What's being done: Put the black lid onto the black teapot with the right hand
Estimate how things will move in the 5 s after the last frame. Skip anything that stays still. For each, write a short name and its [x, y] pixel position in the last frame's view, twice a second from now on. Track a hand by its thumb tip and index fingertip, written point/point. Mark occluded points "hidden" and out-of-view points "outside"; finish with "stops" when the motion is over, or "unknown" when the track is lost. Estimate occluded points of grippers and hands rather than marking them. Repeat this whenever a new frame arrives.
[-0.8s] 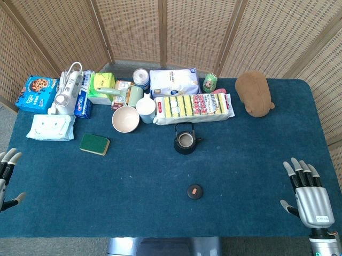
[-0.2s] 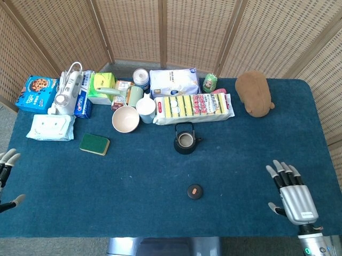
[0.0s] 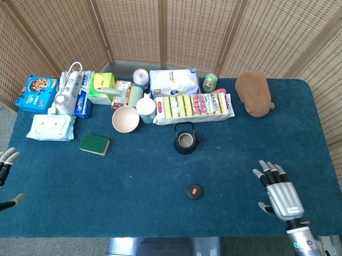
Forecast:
black teapot lid: [195, 192] [195, 192] [195, 192] [195, 192] [195, 192] [195, 192] [195, 192] [195, 192] [192, 189] [186, 176] [183, 155]
left robot hand: [24, 195]/[19, 153] [22, 194]/[17, 152] [21, 193]/[14, 151] [21, 192]/[14, 151] [21, 192]/[14, 150] [21, 192]/[14, 150] [21, 193]/[14, 150] [21, 193]/[14, 150] [21, 193]/[14, 151] [21, 193]/[14, 151] [20, 189]/[13, 146]
right robot hand: [259, 203]/[254, 170] [224, 212]/[213, 185] [210, 211]/[198, 187] [204, 209]/[191, 185] [198, 207]/[186, 185] [198, 204]/[186, 184] [198, 202]/[187, 184] [197, 201]/[188, 184] [194, 198]/[185, 182] [187, 185]/[179, 169] [184, 164]/[177, 148]

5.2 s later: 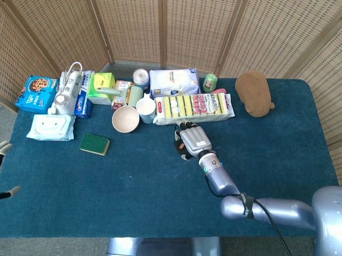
black teapot lid: [182, 147] [181, 140] [184, 137] stops
right robot hand: [182, 156]/[177, 140] [180, 149]/[176, 133] [184, 146]/[180, 130] [185, 147]/[182, 131] [185, 146]/[181, 122] [181, 141]/[174, 114] [177, 139]/[172, 111] [177, 139]/[172, 111] [179, 138]/[173, 110] [177, 138]/[172, 110] [174, 139]/[168, 110]

